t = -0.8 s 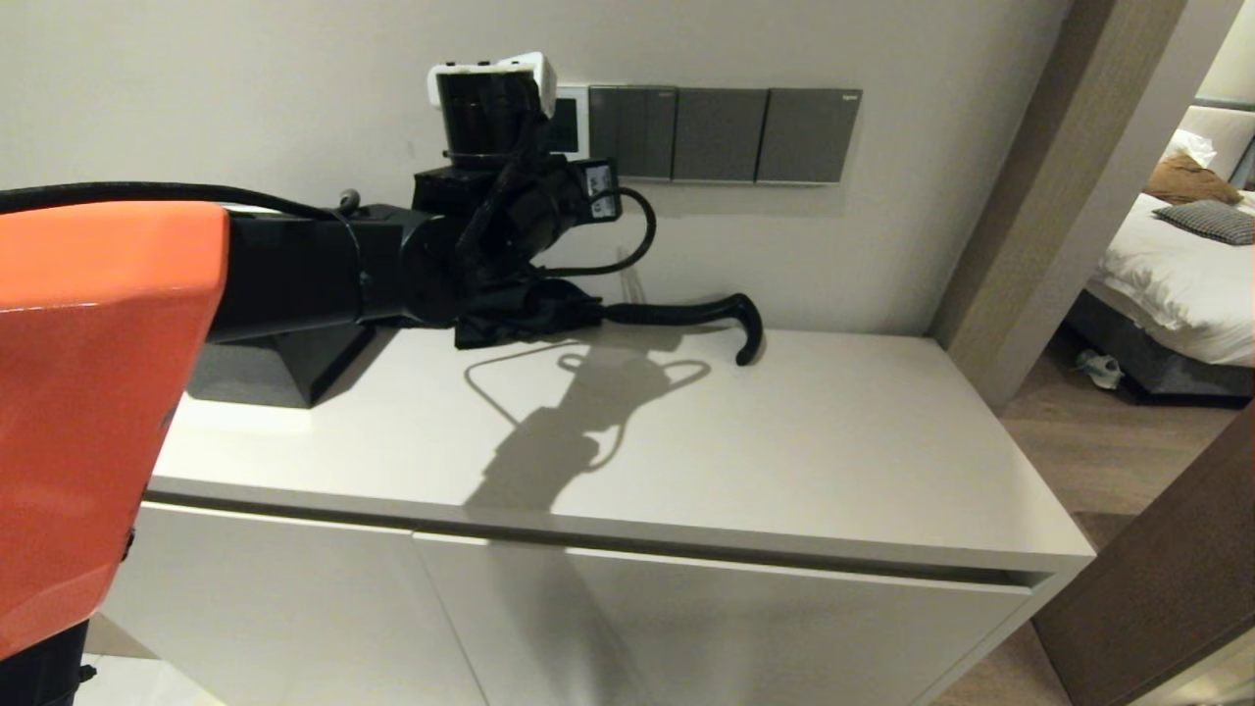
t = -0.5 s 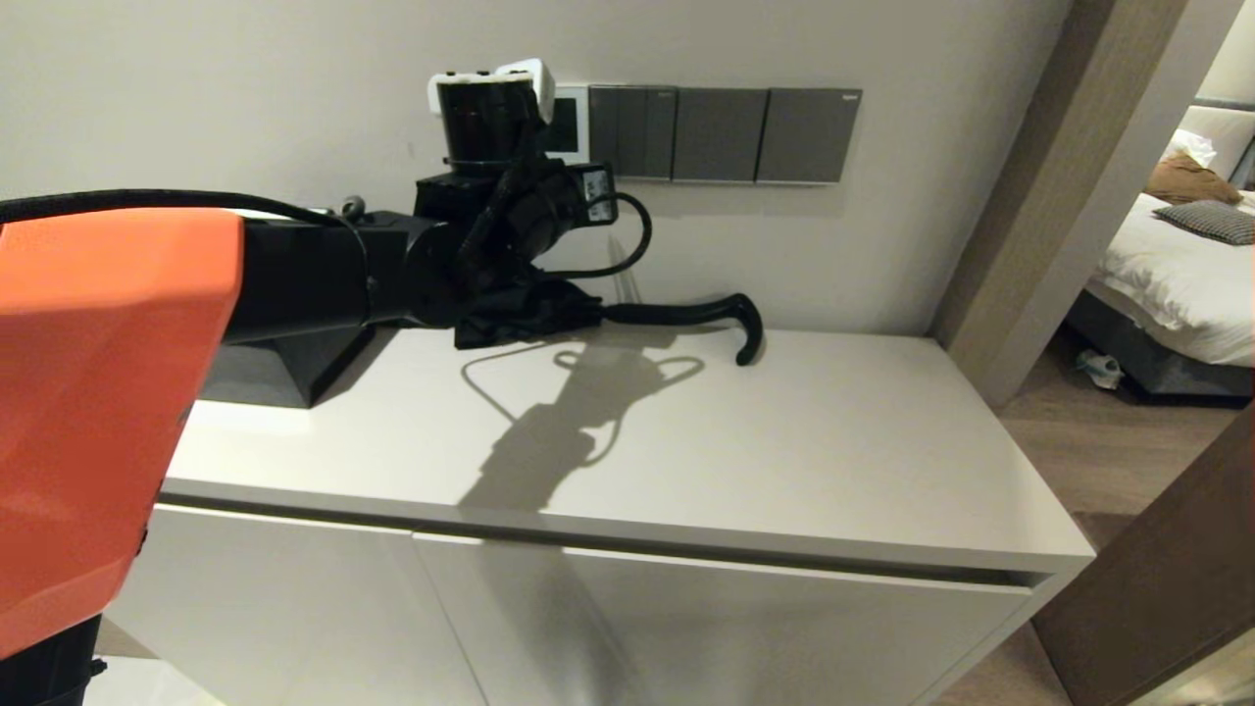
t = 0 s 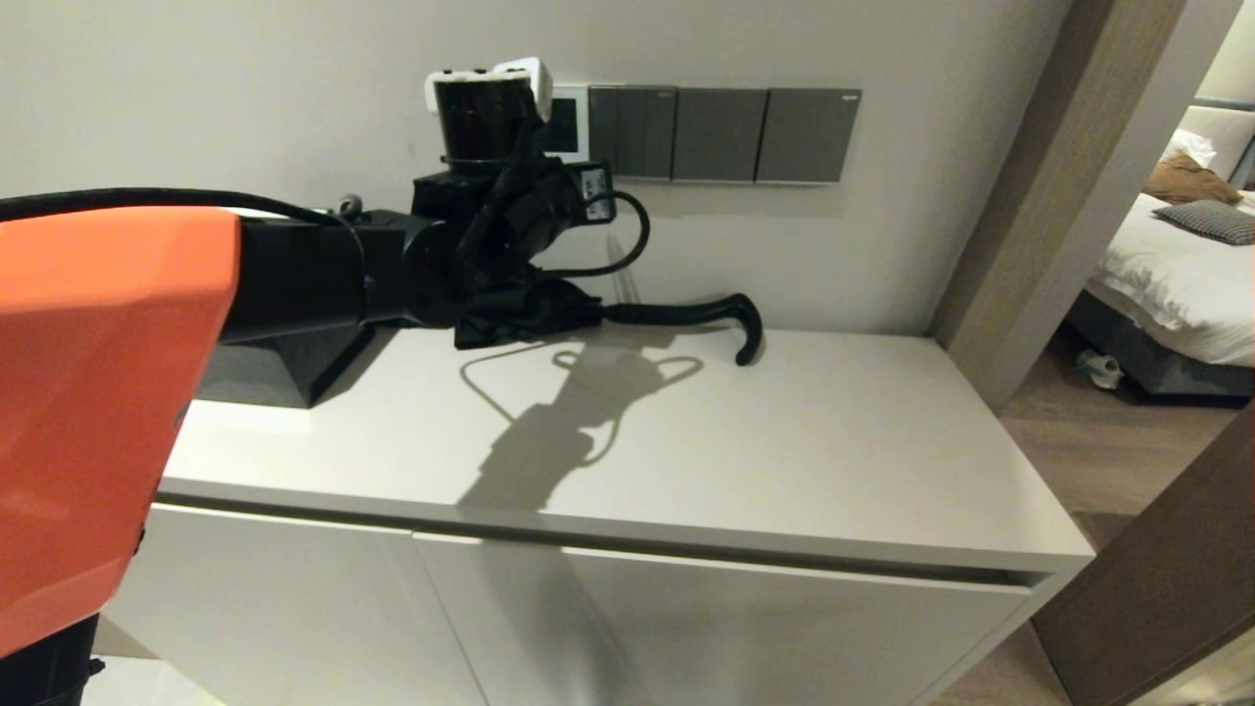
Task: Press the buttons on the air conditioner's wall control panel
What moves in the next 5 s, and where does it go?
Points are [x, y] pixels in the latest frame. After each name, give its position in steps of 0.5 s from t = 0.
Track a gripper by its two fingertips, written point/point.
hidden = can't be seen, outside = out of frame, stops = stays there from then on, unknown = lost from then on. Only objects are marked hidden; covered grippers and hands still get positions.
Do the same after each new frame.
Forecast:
robot's left gripper: [581, 174]/[583, 174] [579, 169]/[581, 169] [579, 173]/[580, 173] [573, 149]/[575, 149] [548, 104]/[550, 104] [404, 131]/[407, 131] [65, 257]/[68, 257] outside outside outside outside

